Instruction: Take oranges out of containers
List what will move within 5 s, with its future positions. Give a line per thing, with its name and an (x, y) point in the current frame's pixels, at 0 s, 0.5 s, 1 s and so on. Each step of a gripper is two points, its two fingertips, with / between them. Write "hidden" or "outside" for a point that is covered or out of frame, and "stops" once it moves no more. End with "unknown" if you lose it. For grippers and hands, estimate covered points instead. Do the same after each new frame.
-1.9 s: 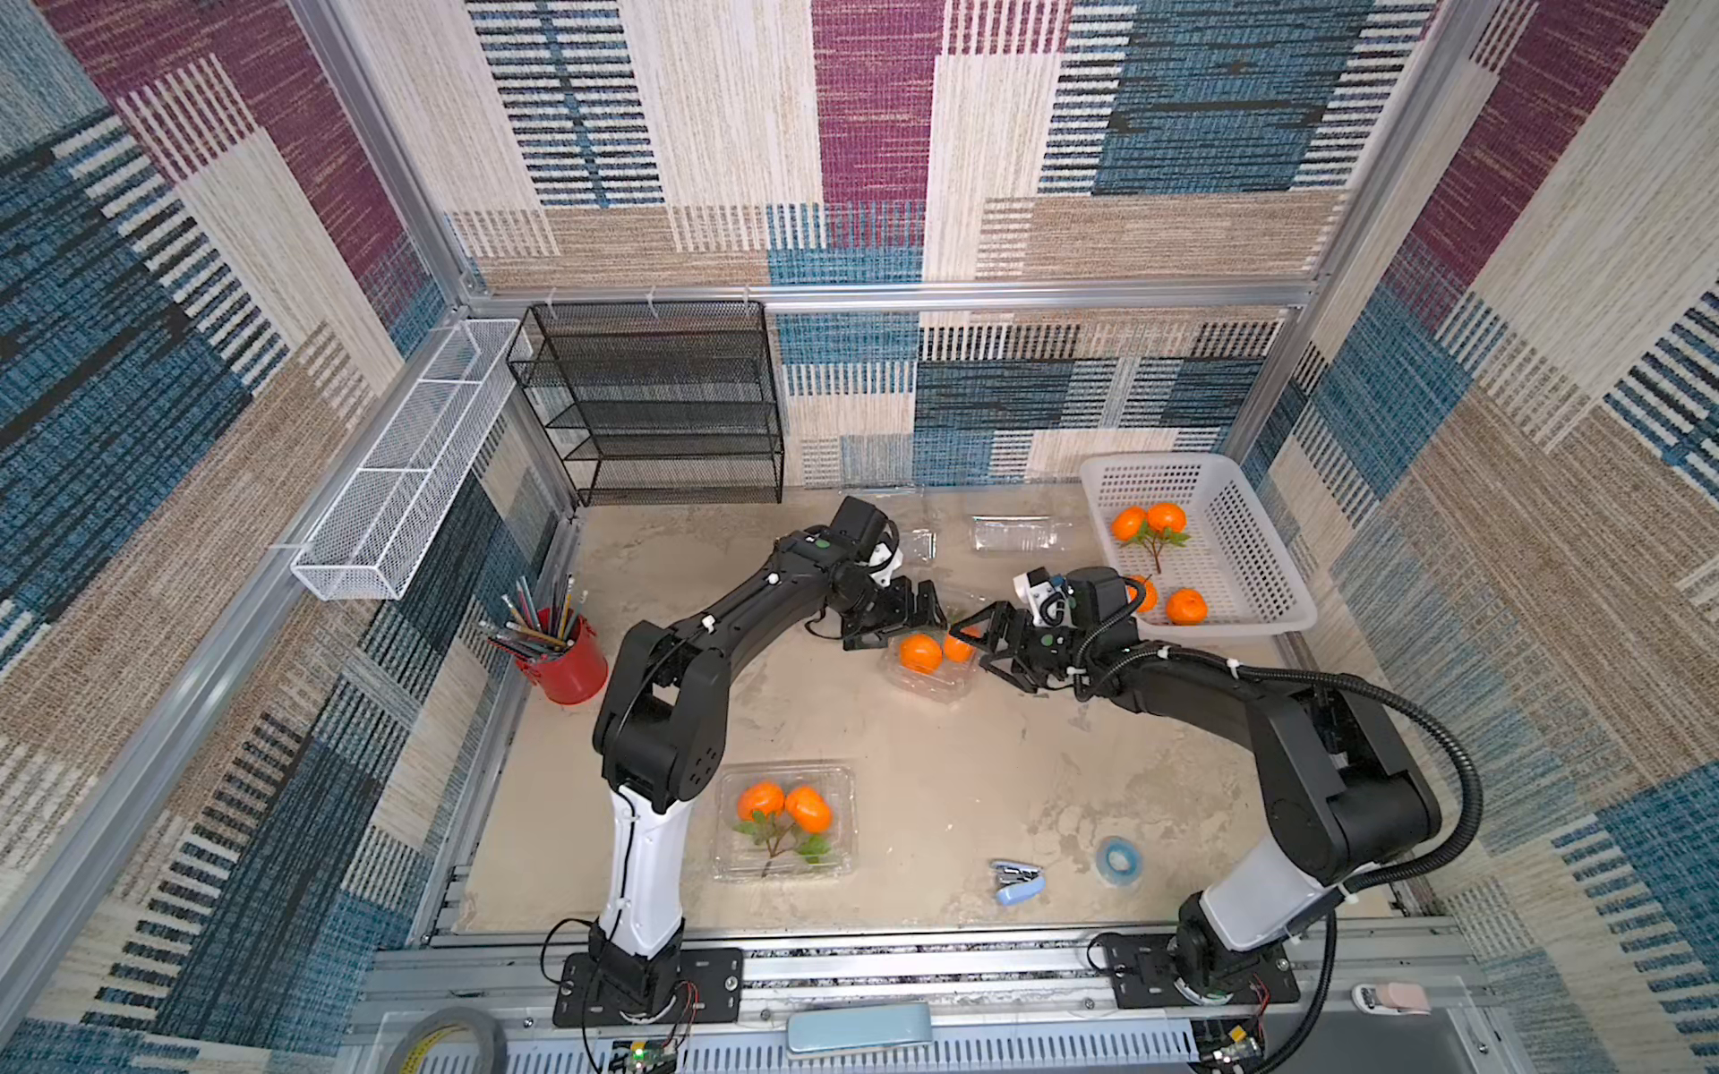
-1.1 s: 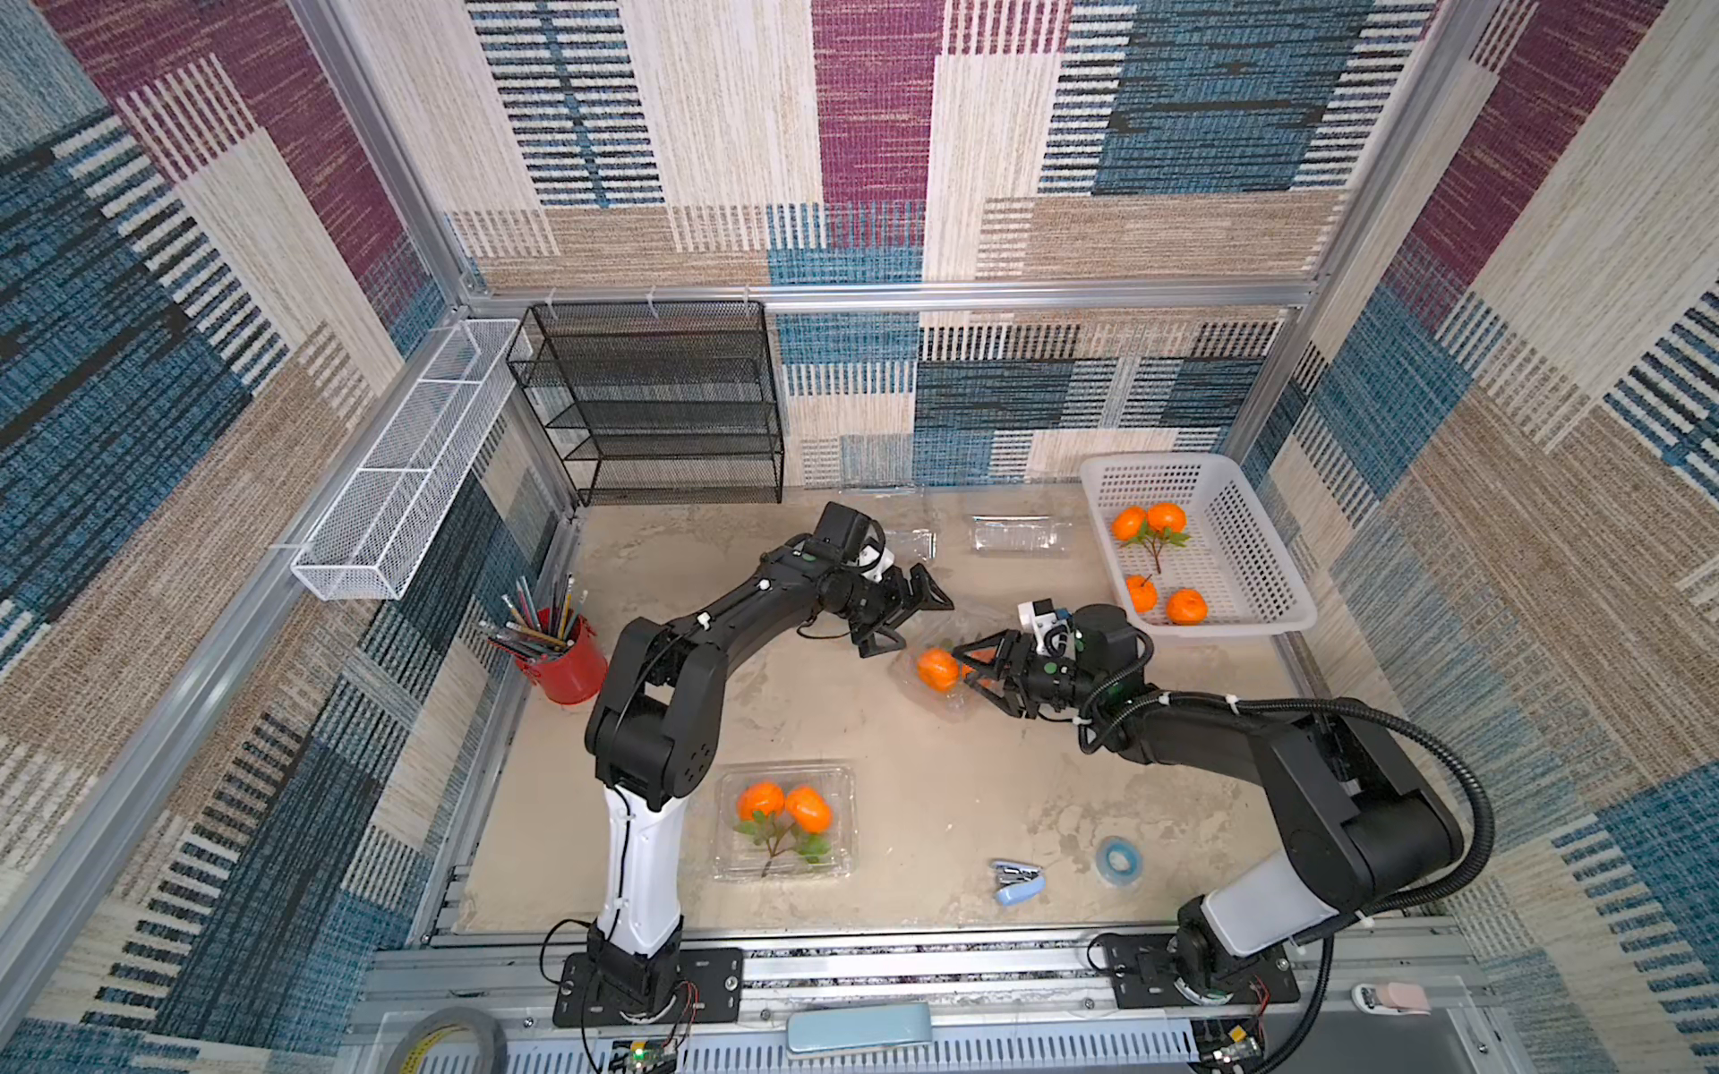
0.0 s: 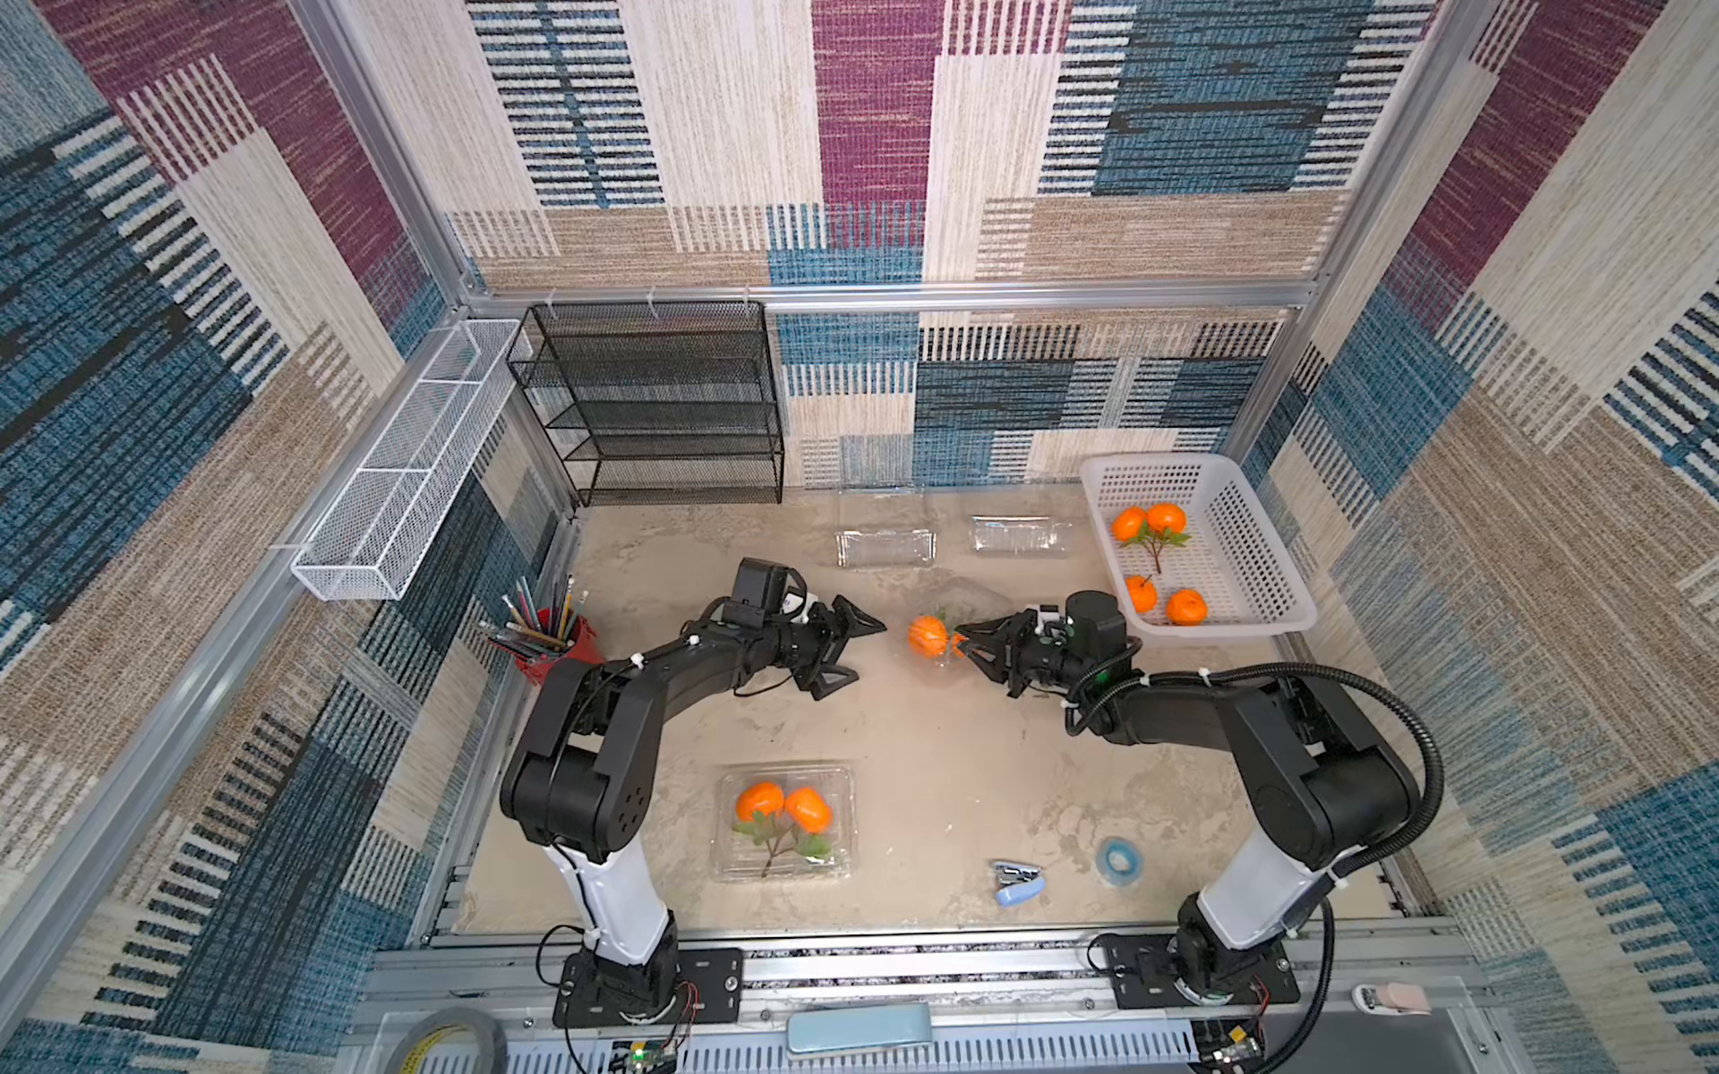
robot's right gripper: (957, 629)/(958, 644) (957, 618)/(956, 630) (951, 620)/(951, 632) (943, 623)/(943, 634) (932, 623)/(931, 634) (927, 610)/(925, 621) (921, 590)/(919, 611) (914, 580)/(918, 605) (915, 540)/(936, 583) (955, 584)/(989, 600) (973, 617)/(993, 621)

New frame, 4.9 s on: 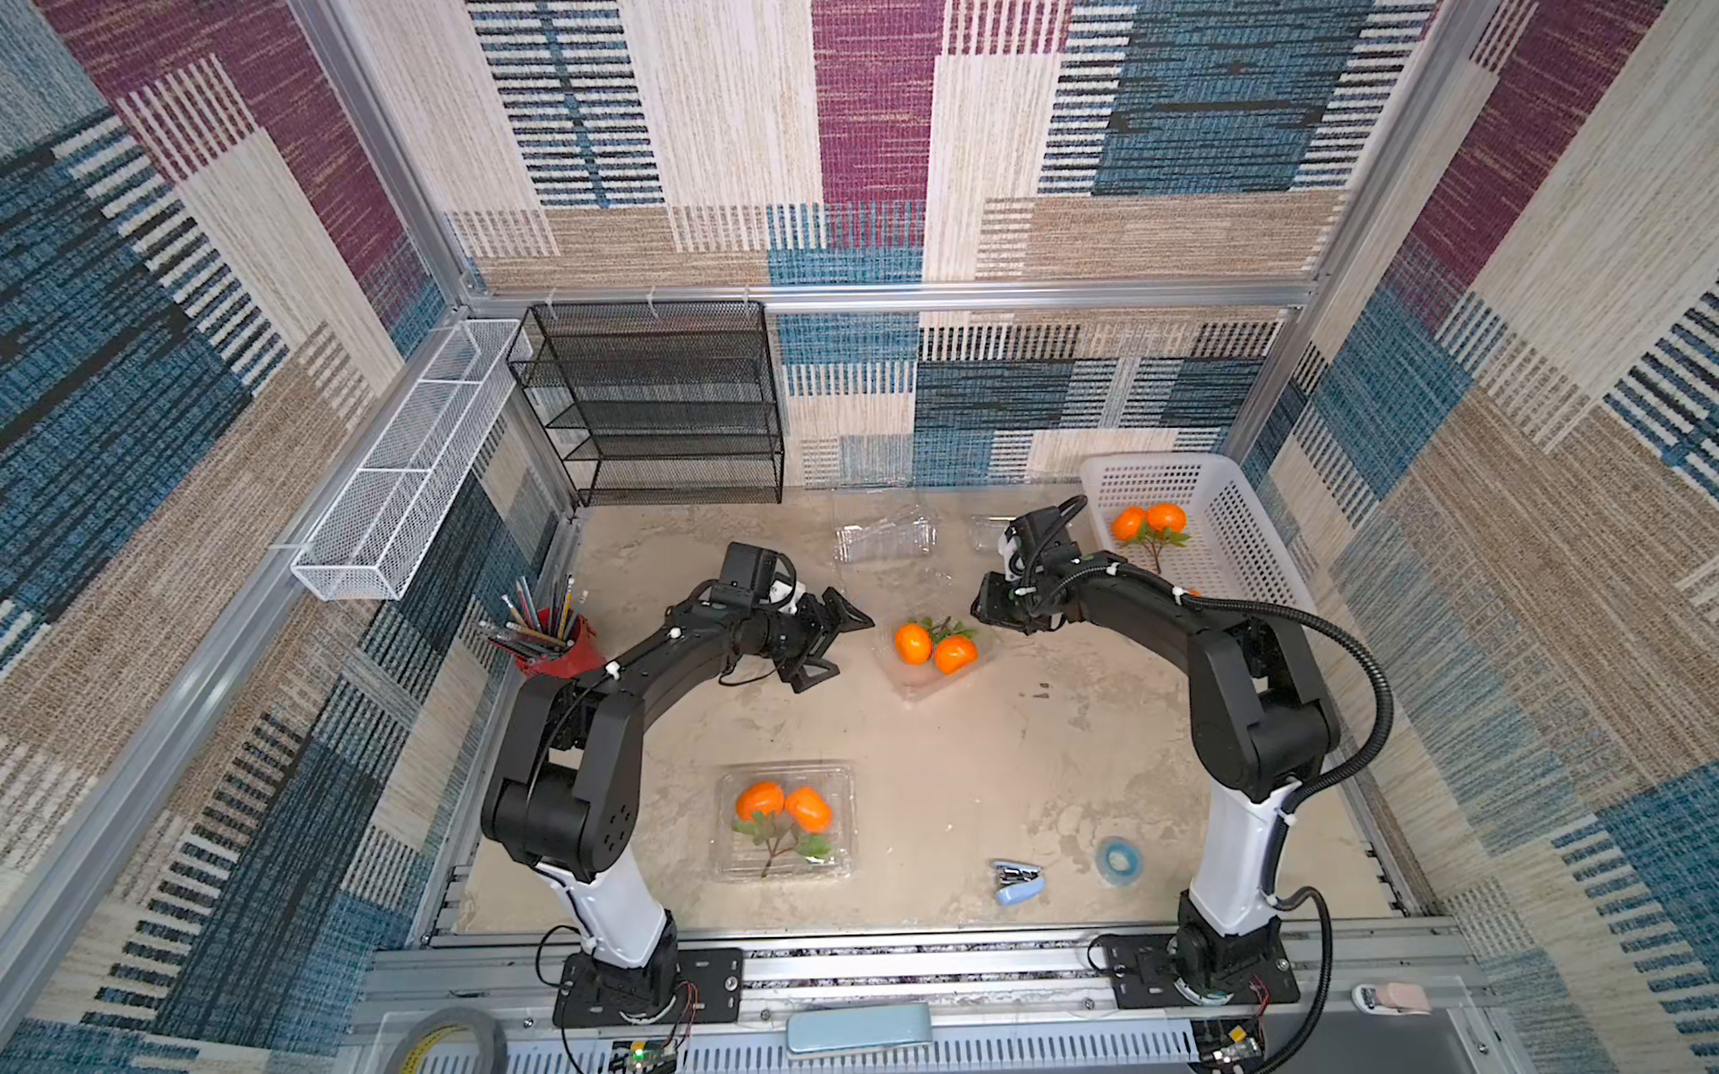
pair of oranges on a leafy stem: (932, 644) (945, 650) (975, 671) (997, 661) (998, 661) (999, 661) (999, 665) (999, 670) (999, 664) (1029, 626) (1105, 565)
clear plastic clamshell: (932, 652) (944, 635) (970, 652) (991, 647) stops
robot's left gripper: (839, 668)/(872, 623) (837, 674)/(870, 629) (855, 677)/(890, 633) (883, 679)/(920, 638) (900, 676)/(937, 633) (915, 685)/(955, 643) (908, 694)/(946, 649) (903, 700)/(941, 654) (908, 691)/(946, 646) (933, 660)/(973, 616) (1005, 620)/(1053, 579)
robot's right gripper: (971, 609)/(993, 614) (987, 639)/(998, 641) (1022, 680)/(1030, 681) (1046, 665)/(1054, 667) (1042, 622)/(1076, 628) (983, 624)/(1029, 630) (964, 653)/(1009, 653) (971, 662)/(1002, 660) (975, 643)/(1006, 643) (1008, 602)/(1038, 606) (1095, 528)/(1121, 543)

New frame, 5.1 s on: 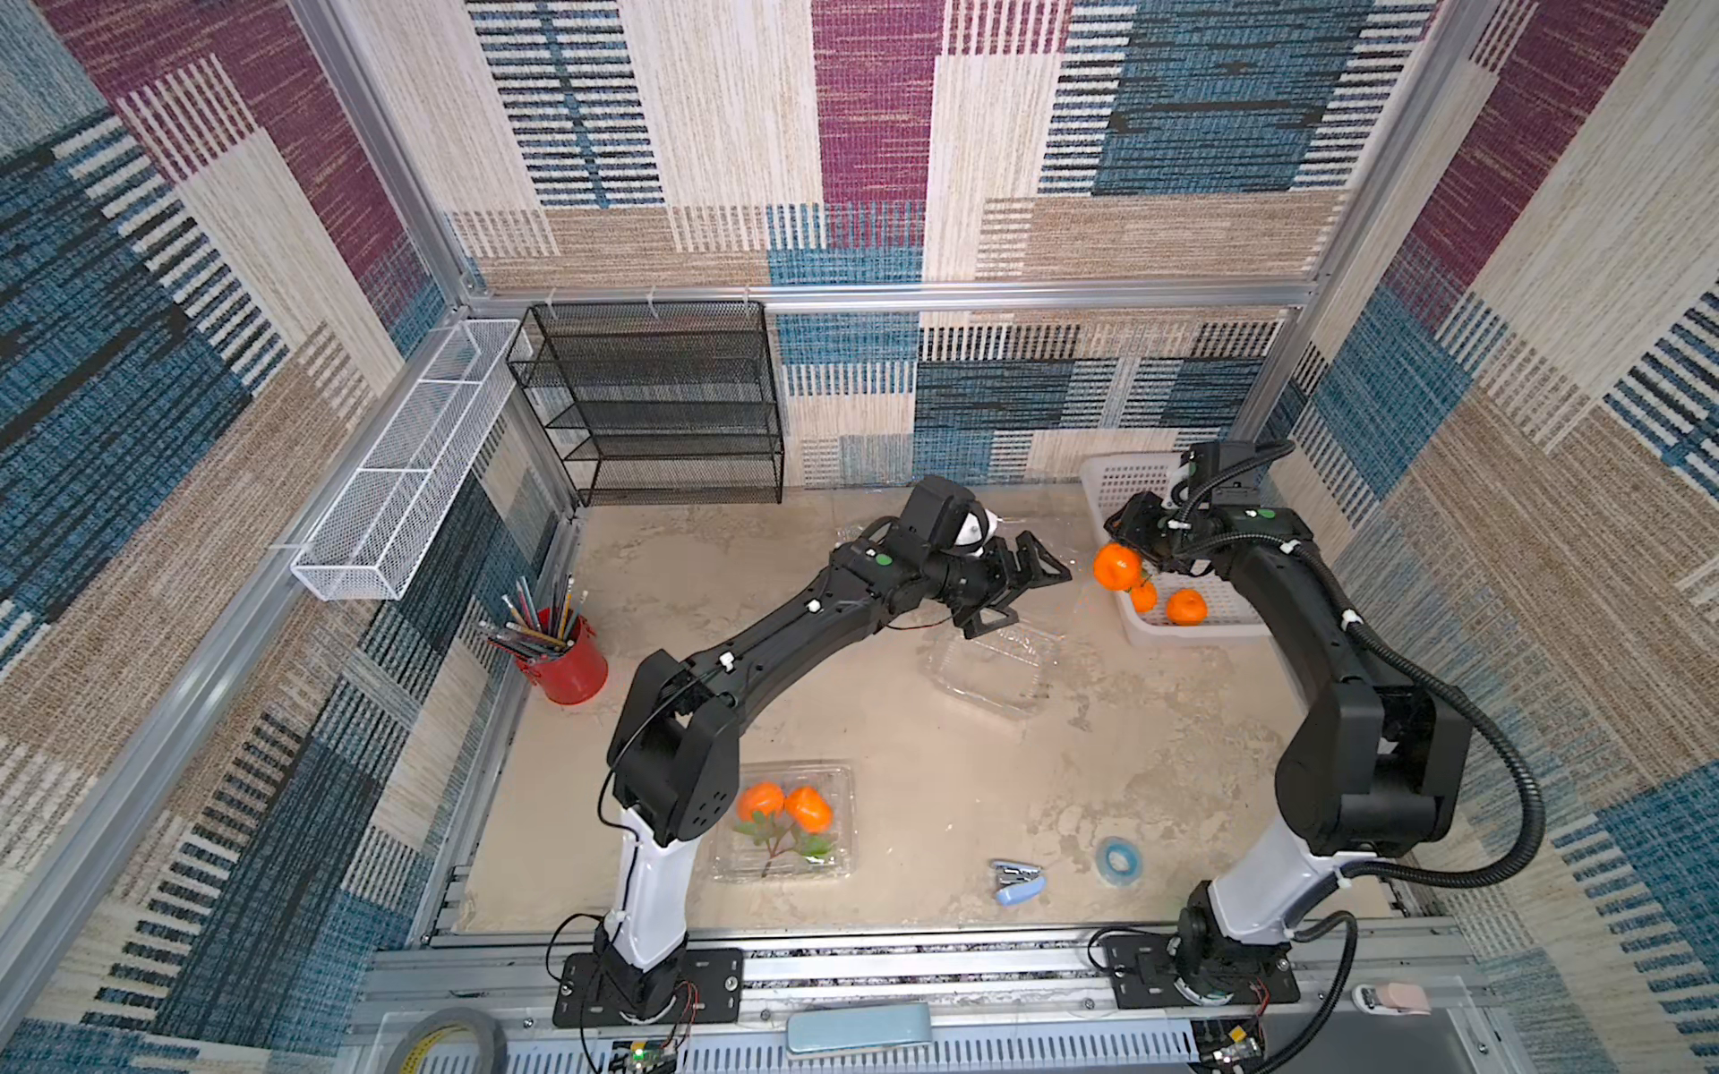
pair of oranges on a leafy stem: (1120, 553) (1164, 539) (1171, 543) (1160, 556) stops
clear plastic clamshell: (784, 819) (784, 819) (784, 819) (784, 819) (784, 819) (784, 819) (784, 819) (784, 819) (795, 814) (814, 805) (849, 792)
pair of oranges on a leafy stem: (784, 814) (784, 814) (784, 814) (784, 814) (784, 814) (784, 814) (784, 814) (784, 814) (794, 808) (811, 797) (846, 787)
robot's left gripper: (1021, 616)/(1071, 575) (1084, 605)/(1141, 567) (1088, 619)/(1147, 584) (1076, 617)/(1138, 584) (1031, 609)/(1097, 579) (908, 601)/(979, 580) (761, 715)/(830, 679) (676, 798)/(744, 750) (723, 803)/(783, 754) (749, 789)/(803, 737) (786, 770)/(839, 720)
robot's right gripper: (1108, 523)/(1134, 540) (1174, 507)/(1194, 529) (1174, 519)/(1194, 544) (1178, 487)/(1210, 524) (1179, 455)/(1216, 500) (1078, 475)/(1121, 512) (917, 574)/(970, 585) (861, 668)/(917, 666) (849, 724)/(905, 728) (851, 765)/(908, 773) (848, 758)/(903, 771)

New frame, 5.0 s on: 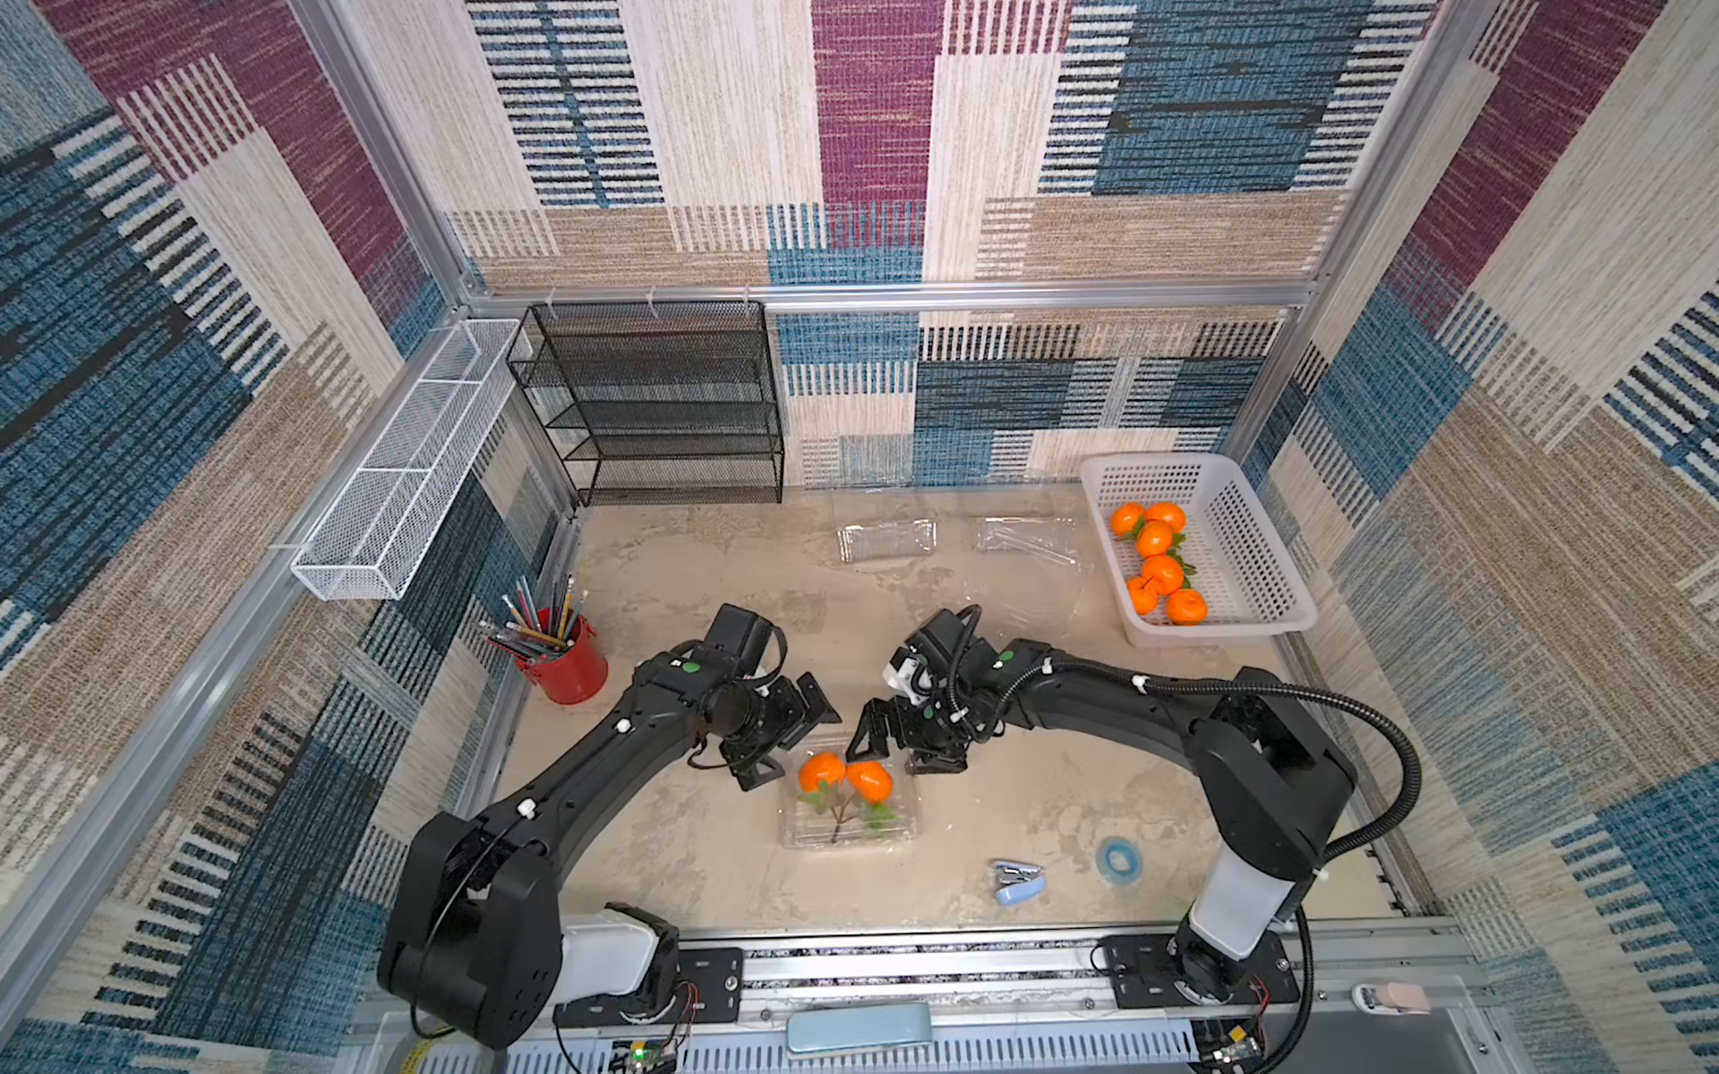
clear plastic clamshell: (849, 792) (856, 738) (841, 679) stops
pair of oranges on a leafy stem: (846, 787) (854, 728) (840, 673) (828, 661) (830, 661) (827, 661) (824, 661) (822, 660) (826, 659) stops
robot's left gripper: (786, 770)/(839, 720) (796, 717)/(848, 668) (778, 661)/(828, 614) (753, 678)/(803, 629) (761, 674)/(811, 629) (768, 664)/(817, 621) (770, 665)/(818, 622) stops
robot's right gripper: (848, 758)/(903, 771) (850, 684)/(901, 708) (841, 627)/(893, 645) (858, 638)/(910, 654) (860, 635)/(904, 653) (855, 634)/(895, 652) (851, 629)/(888, 648) (850, 625)/(884, 647) (847, 618)/(874, 644) (853, 634)/(875, 661) (858, 637)/(875, 665)

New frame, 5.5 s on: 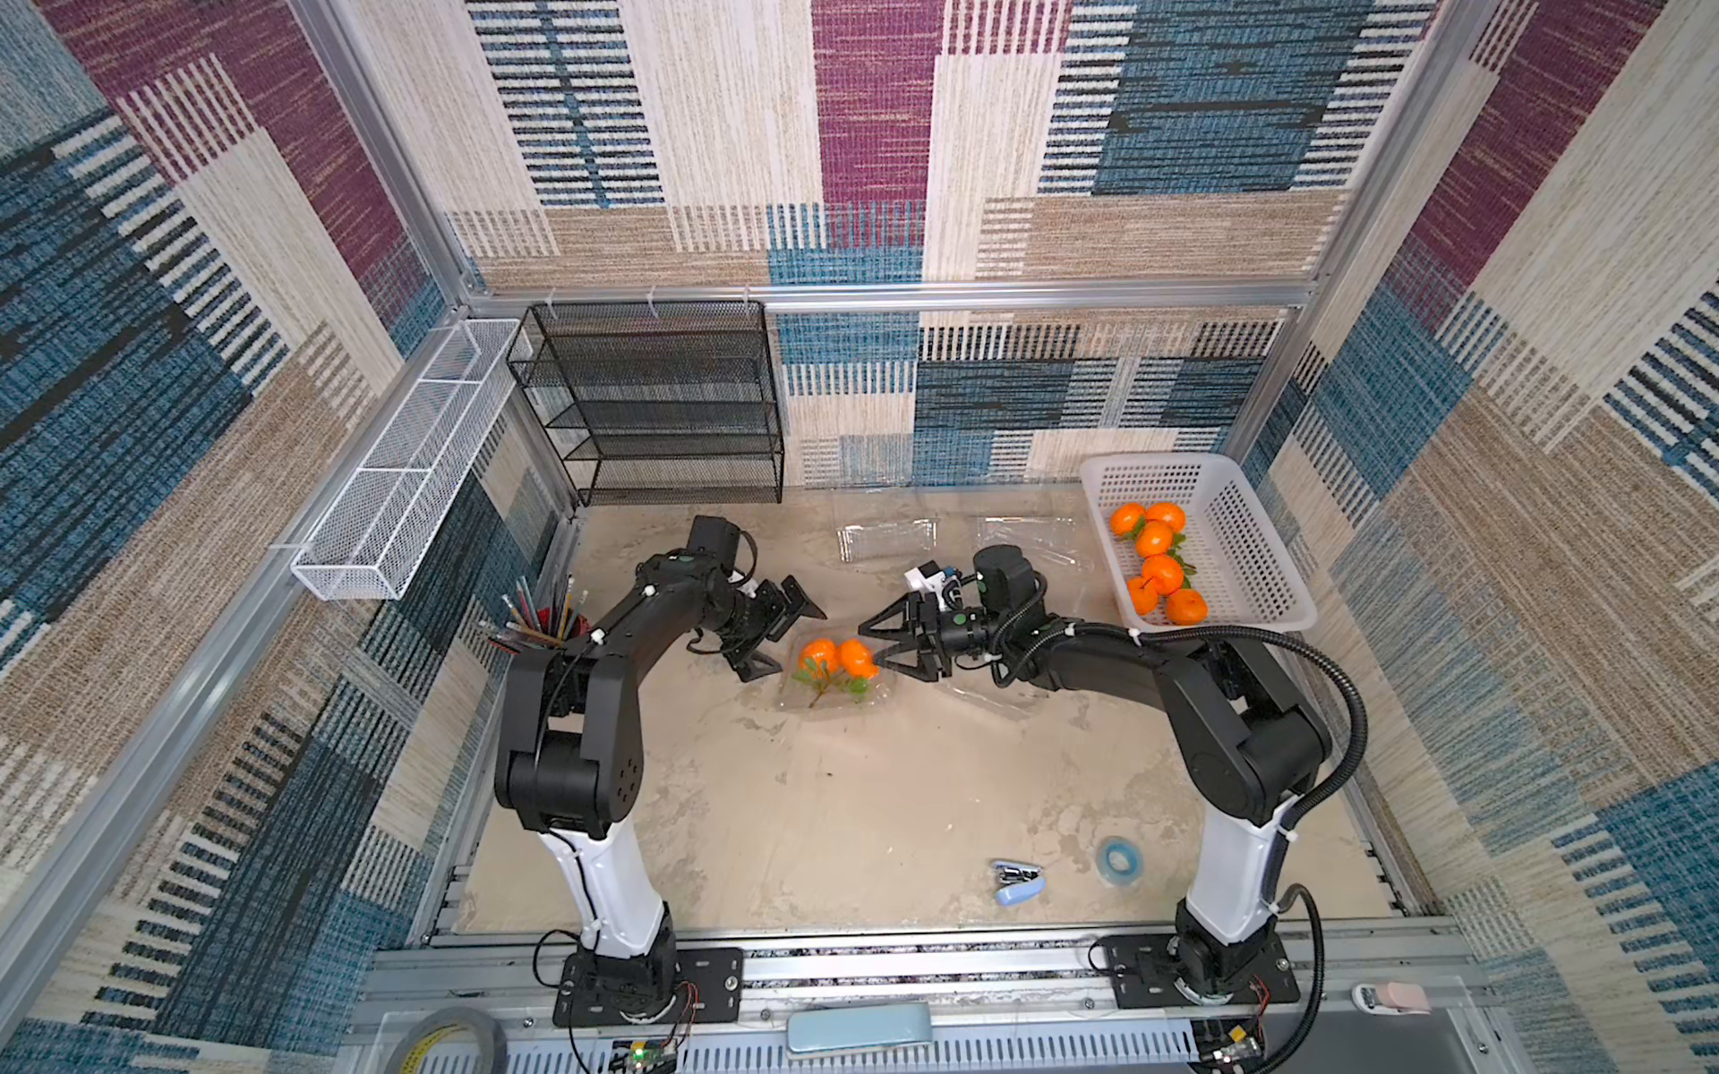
clear plastic clamshell: (835, 671) (835, 666) (835, 657) (838, 652) (846, 635) (853, 608) (865, 597) (869, 605) (877, 604) (887, 600) (877, 611)
pair of oranges on a leafy stem: (838, 663) (836, 660) (838, 652) (841, 646) (853, 630) (871, 605) (873, 594) (877, 598) (885, 595) (895, 589) (887, 602)
robot's left gripper: (784, 666)/(826, 617) (786, 658)/(827, 608) (780, 637)/(821, 587) (758, 639)/(796, 585) (773, 676)/(798, 615) (801, 692)/(819, 633) (811, 685)/(826, 627) (778, 605)/(814, 559) (798, 577)/(835, 540) (846, 570)/(877, 537) (843, 588)/(874, 556)
robot's right gripper: (859, 632)/(872, 660) (858, 632)/(868, 657) (861, 633)/(869, 655) (864, 621)/(868, 639) (875, 606)/(877, 621) (877, 583)/(878, 597) (878, 606)/(879, 618) (885, 625)/(888, 635) (905, 632)/(910, 640) stops

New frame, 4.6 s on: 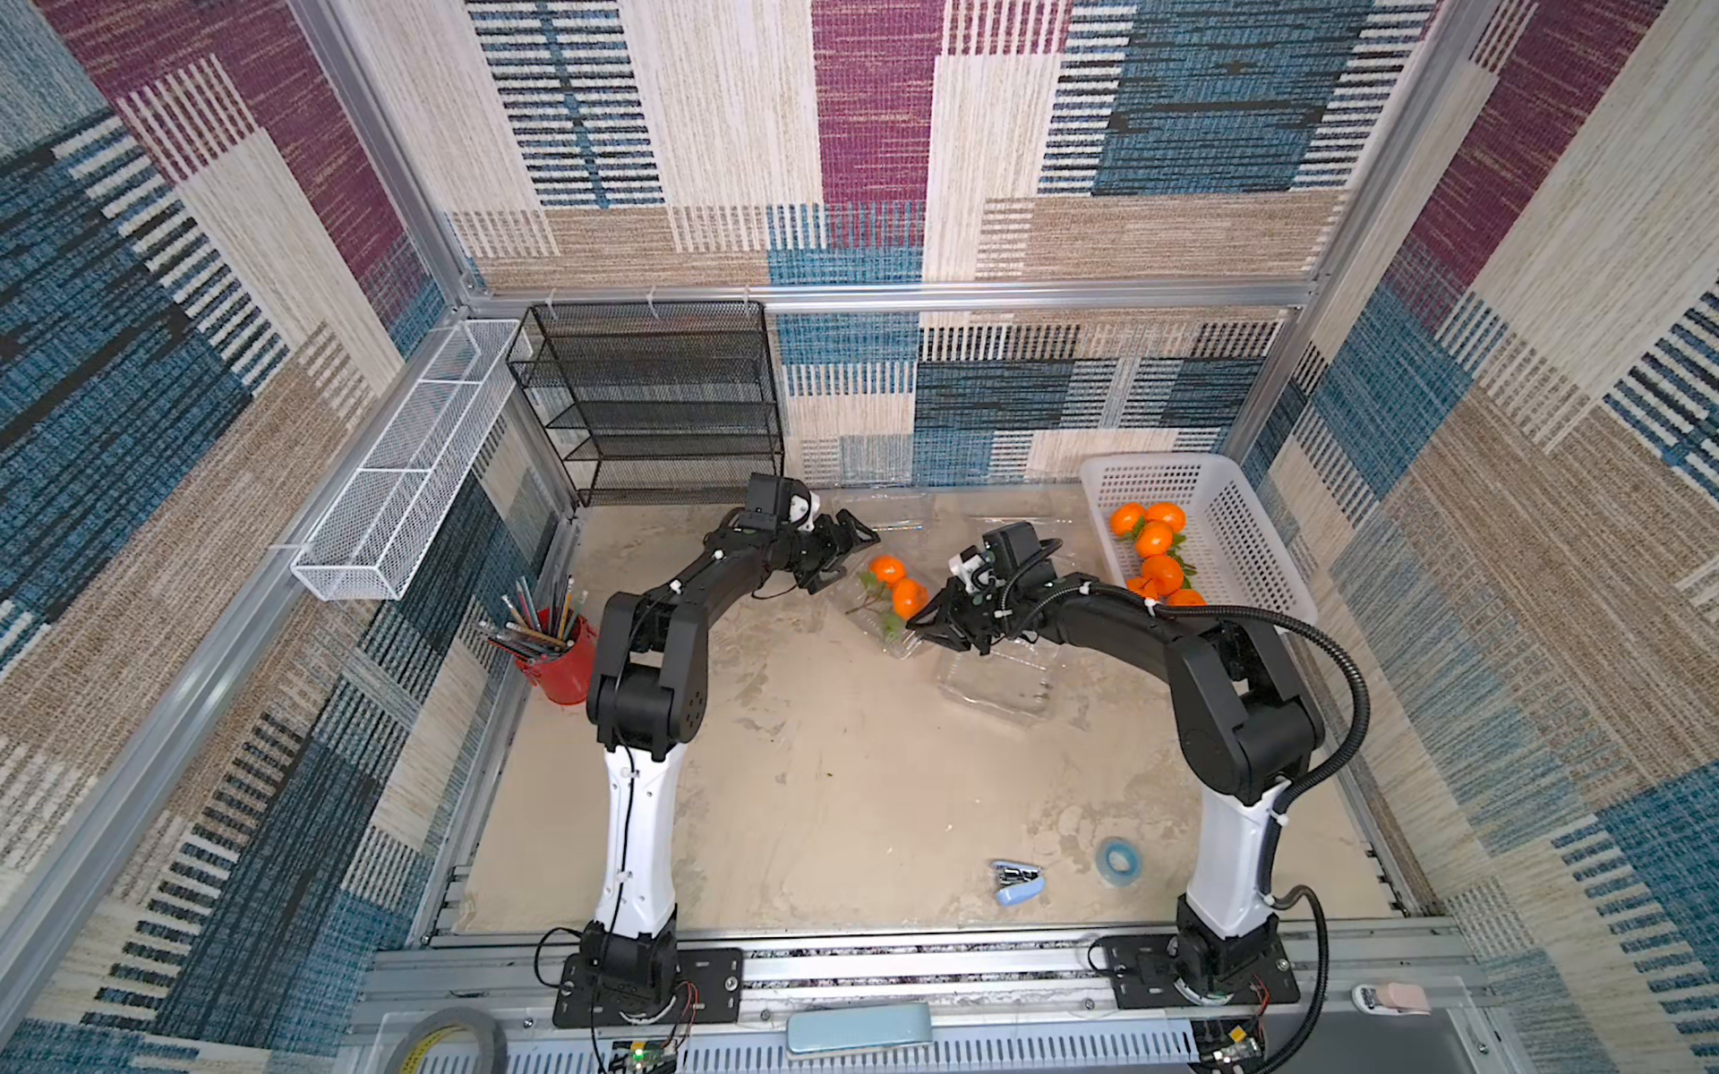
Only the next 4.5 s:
clear plastic clamshell: (889, 599) (873, 615) (865, 639) (861, 645) (857, 651) (854, 649) (850, 644) stops
pair of oranges on a leafy stem: (897, 588) (884, 607) (873, 631) (868, 637) (863, 643) (859, 641) (855, 637) stops
robot's left gripper: (850, 570)/(880, 538) (839, 597)/(870, 564) (826, 628)/(858, 591) (817, 651)/(849, 611) (785, 649)/(816, 603) (790, 706)/(809, 656) (823, 718)/(838, 669) (832, 707)/(844, 659) stops
robot's right gripper: (906, 625)/(914, 633) (902, 629)/(912, 638) (901, 641)/(908, 650) (890, 634)/(894, 643) (887, 633)/(889, 640) stops

